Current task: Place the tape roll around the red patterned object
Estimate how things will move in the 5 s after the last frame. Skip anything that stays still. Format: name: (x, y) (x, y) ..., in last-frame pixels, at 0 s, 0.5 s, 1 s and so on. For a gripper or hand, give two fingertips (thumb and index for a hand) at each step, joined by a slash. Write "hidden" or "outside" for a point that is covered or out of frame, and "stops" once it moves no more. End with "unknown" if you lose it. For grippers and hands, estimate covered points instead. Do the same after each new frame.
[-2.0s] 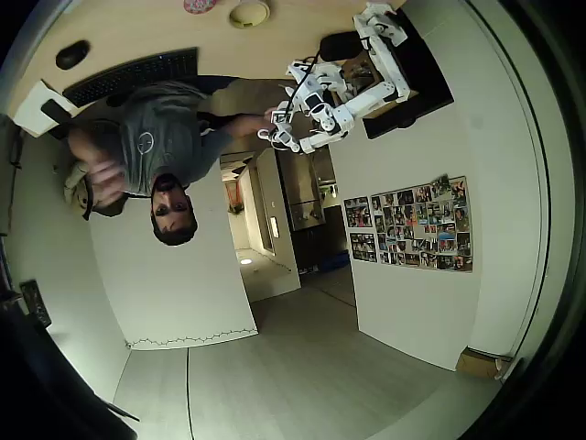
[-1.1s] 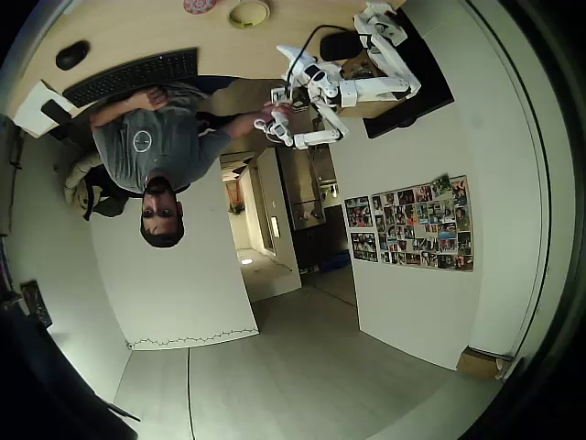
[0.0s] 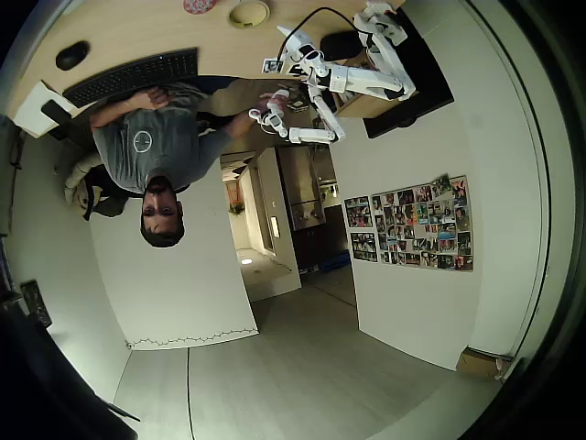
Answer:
beige tape roll: (249, 14) (249, 14) (249, 14) (249, 14) (249, 14) (249, 14) (249, 14) (255, 13) (251, 12) (244, 11) (232, 16)
white robot gripper: (277, 26)/(278, 28) (276, 21)/(277, 24) (286, 18)/(287, 21) (294, 10)/(267, 38) (281, 10)/(256, 33) (267, 15)/(250, 29) (258, 16)/(247, 26) (256, 18)/(254, 24) (255, 18)/(253, 23) (251, 15)/(248, 22) (241, 21)/(237, 27)
human hand on the right: (262, 106)/(255, 114) (261, 105)/(254, 113) (264, 104)/(258, 111) (253, 109)/(257, 102) (245, 108)/(250, 100) (242, 108)/(247, 98) (241, 107)/(248, 96) (240, 113)/(251, 105) (239, 122)/(251, 116) (236, 128)/(246, 123) (228, 134)/(238, 128)

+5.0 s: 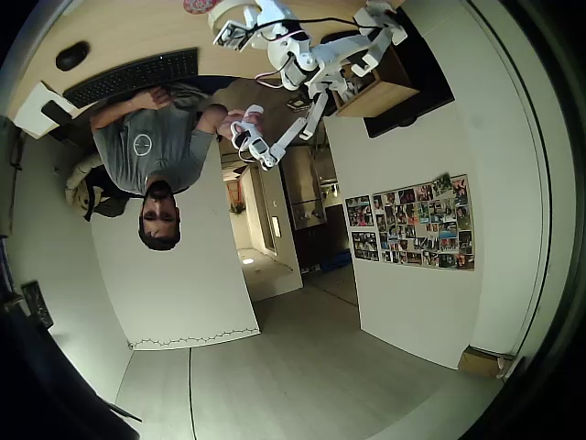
beige tape roll: (233, 16) (222, 11) (212, 5) (209, 7) (206, 12) (203, 13) (202, 13) (201, 11) (199, 2) stops
white robot gripper: (242, 21)/(238, 27) (229, 15)/(226, 22) (219, 8)/(215, 16) (216, 11)/(212, 18) (214, 15)/(210, 22) (212, 16)/(208, 23) (211, 16)/(207, 23) (208, 15)/(205, 26) (203, 9)/(203, 31) (231, 17)/(220, 44) (272, 43)/(260, 73)
human hand on the right: (229, 135)/(239, 128) (220, 125)/(229, 118) (215, 121)/(223, 114) (214, 126)/(221, 119) (212, 128)/(220, 122) (210, 127)/(219, 121) (210, 127)/(218, 120) (210, 127)/(217, 122) (210, 126)/(213, 126) (236, 140)/(241, 147) (251, 137)/(256, 142)

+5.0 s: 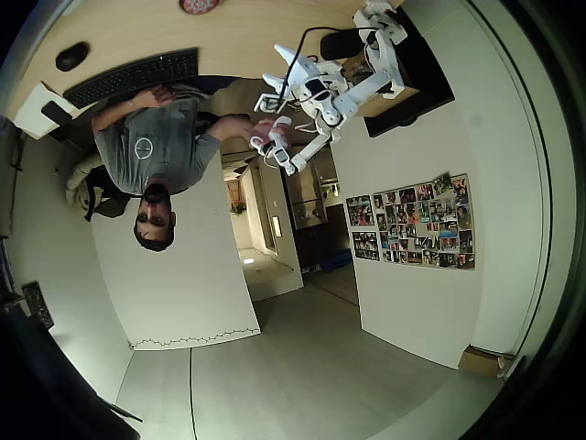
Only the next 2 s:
human hand on the right: (252, 137)/(256, 142) (255, 130)/(256, 136) (258, 125)/(256, 131) (254, 127)/(252, 134) (253, 126)/(250, 134)

